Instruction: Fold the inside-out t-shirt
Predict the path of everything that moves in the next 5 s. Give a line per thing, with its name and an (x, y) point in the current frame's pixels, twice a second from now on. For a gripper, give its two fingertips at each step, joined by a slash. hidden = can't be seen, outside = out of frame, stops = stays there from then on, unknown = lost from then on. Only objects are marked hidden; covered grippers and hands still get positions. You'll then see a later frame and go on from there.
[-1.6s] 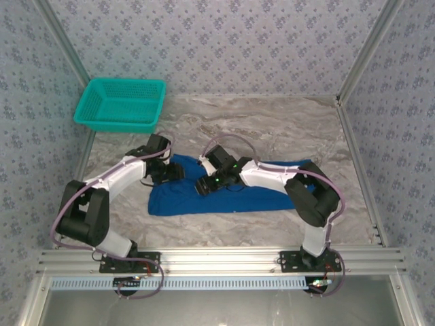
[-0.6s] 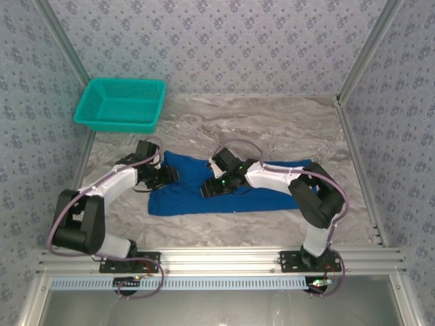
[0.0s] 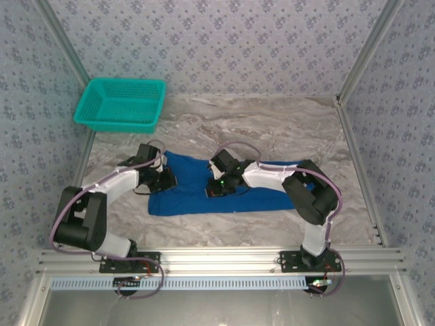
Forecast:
blue t-shirt: (230, 185) (230, 185) (230, 185) (230, 185) (230, 185) (230, 185) (232, 185) (220, 183) (228, 182) (244, 181) (254, 179)
left gripper: (175, 180)/(177, 183) (175, 185)/(176, 189) (174, 187)/(175, 191) (167, 172)/(168, 176) (169, 172)/(171, 176) (178, 172)/(179, 176) (177, 175)/(178, 179) (160, 167)/(162, 171) (197, 156)/(197, 160) (240, 155)/(238, 159) (258, 154)/(256, 157)
right gripper: (206, 191)/(207, 195) (208, 190)/(209, 194) (207, 189)/(209, 192) (195, 180)/(196, 184) (196, 183)/(198, 187) (196, 183)/(198, 187) (196, 183)/(198, 187) (214, 158)/(215, 162) (257, 153)/(257, 157) (280, 156)/(280, 160) (284, 167)/(283, 171)

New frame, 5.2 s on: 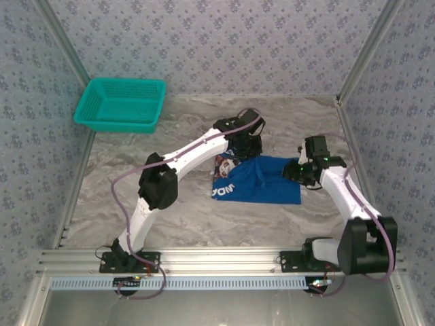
blue t-shirt: (256, 179) (254, 178) (257, 177) (260, 178) (267, 181) (269, 180) (269, 178) (269, 178) (267, 177) (235, 176) (221, 180)
left gripper: (257, 152)/(256, 156) (256, 149)/(256, 152) (263, 146)/(262, 149) (274, 151)/(273, 154) (298, 161)/(296, 165) (303, 159)/(282, 163) (264, 152)/(238, 154) (247, 158)/(226, 159) (240, 165)/(231, 167) (205, 173)/(203, 175) (191, 176)/(189, 178)
right gripper: (283, 172)/(283, 176) (277, 175)/(277, 179) (276, 173)/(276, 177) (294, 164)/(294, 168) (308, 164)/(307, 168) (311, 162)/(310, 166) (297, 162)/(296, 166) (290, 165)/(289, 170) (288, 164)/(287, 168) (267, 159)/(267, 163) (222, 174)/(224, 178)

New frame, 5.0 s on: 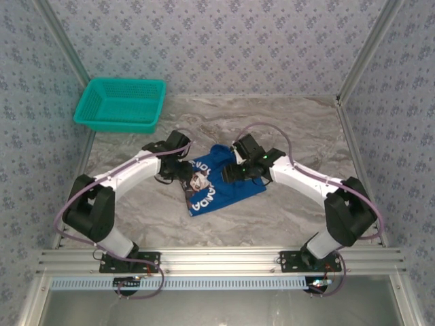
left gripper: (191, 176)/(189, 178) (185, 169)/(183, 172) (192, 171)/(190, 174) (199, 172)/(197, 175) (205, 173)/(203, 177) (205, 173)/(203, 177) (205, 174)/(203, 177) (206, 176)/(204, 180) (208, 179)/(206, 183) (215, 188)/(213, 192) (213, 168)/(212, 172)
right gripper: (222, 174)/(224, 178) (203, 190)/(206, 194) (225, 186)/(227, 190) (246, 182)/(248, 186) (256, 174)/(257, 178) (228, 153)/(229, 157) (237, 144)/(239, 148) (237, 152)/(239, 156) (238, 161)/(239, 165) (234, 162)/(236, 166) (240, 142)/(241, 146)

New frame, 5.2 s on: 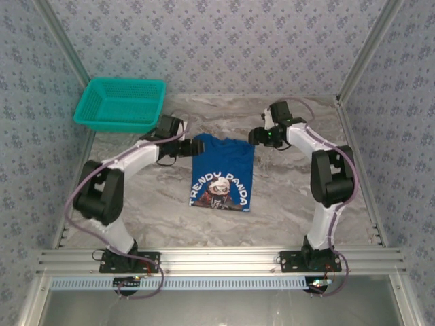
blue t-shirt: (222, 174) (222, 174) (221, 163) (220, 152) (220, 145) (220, 156) (221, 168) (221, 177) stops
left gripper: (204, 145)/(204, 149) (205, 139)/(205, 143) (206, 129)/(206, 132) (206, 119)/(206, 122) (206, 114)/(206, 118) (204, 133)/(204, 137) (203, 152)/(203, 155) (202, 167)/(202, 170) (208, 166)/(208, 170) (214, 166)/(214, 170) (213, 163)/(213, 167)
right gripper: (249, 137)/(249, 141) (245, 143)/(245, 147) (242, 132)/(242, 136) (240, 121)/(240, 125) (239, 116)/(239, 120) (240, 134)/(240, 138) (241, 151)/(242, 155) (241, 165)/(242, 169) (236, 163)/(237, 167) (232, 161)/(232, 165) (228, 159)/(229, 163)

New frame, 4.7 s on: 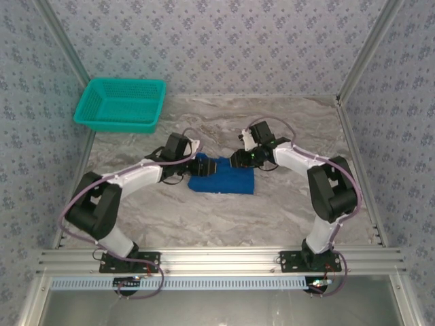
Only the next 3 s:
blue t-shirt: (222, 175) (222, 175) (235, 168) (262, 152) (292, 132) stops
left gripper: (216, 166)/(216, 170) (211, 161)/(211, 165) (199, 159)/(199, 163) (186, 158)/(187, 162) (177, 156)/(178, 162) (156, 155)/(141, 164) (141, 159)/(104, 168)
right gripper: (230, 160)/(230, 164) (227, 157)/(228, 161) (232, 157)/(233, 161) (249, 151)/(251, 156) (270, 139)/(272, 143) (268, 155)/(285, 158) (283, 167)/(320, 166)

